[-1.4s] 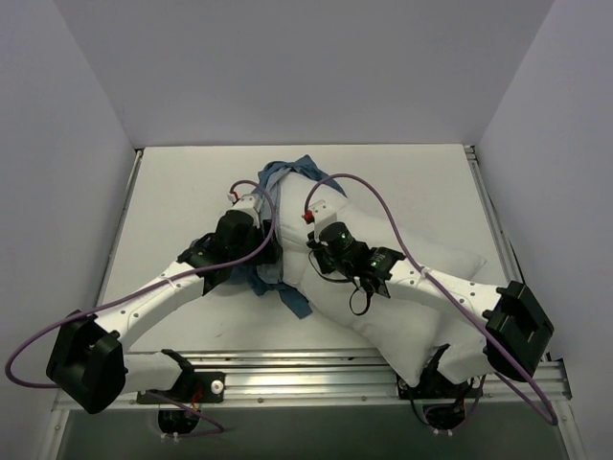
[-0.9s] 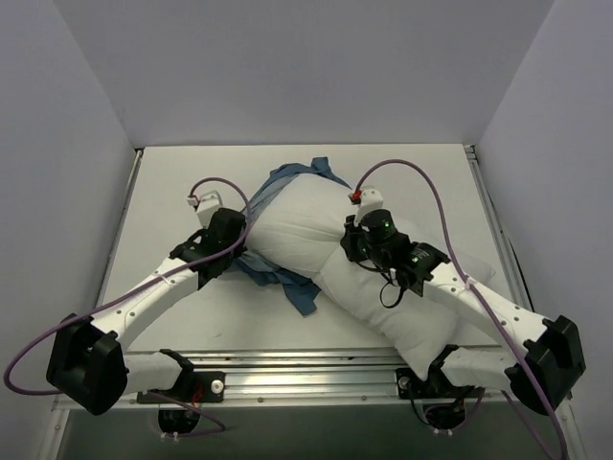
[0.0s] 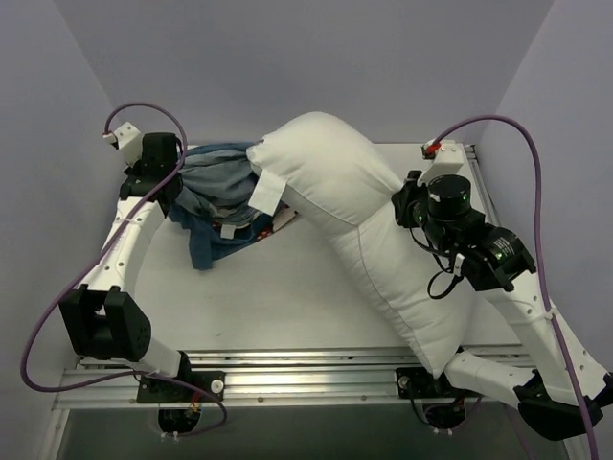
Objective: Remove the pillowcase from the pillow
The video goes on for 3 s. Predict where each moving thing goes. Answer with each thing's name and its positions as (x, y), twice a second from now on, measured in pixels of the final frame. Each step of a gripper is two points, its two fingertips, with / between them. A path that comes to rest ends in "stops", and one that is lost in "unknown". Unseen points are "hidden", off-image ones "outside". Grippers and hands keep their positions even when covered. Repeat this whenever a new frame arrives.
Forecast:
white pillow: (373, 230) (388, 239) (392, 247) stops
blue pillowcase: (223, 199) (223, 210) (225, 224) (225, 238) stops
robot's left gripper: (155, 180)/(156, 179) (159, 197)/(163, 195) (220, 288)/(235, 284) (224, 261)/(256, 253) (143, 210)/(182, 196) (45, 248)/(91, 224) (43, 267)/(89, 241)
robot's right gripper: (396, 197)/(397, 197) (412, 171)/(412, 171) (379, 198)/(384, 199) (375, 172)/(409, 175) (456, 166)/(500, 181) (532, 205)/(580, 228) (537, 222)/(585, 245)

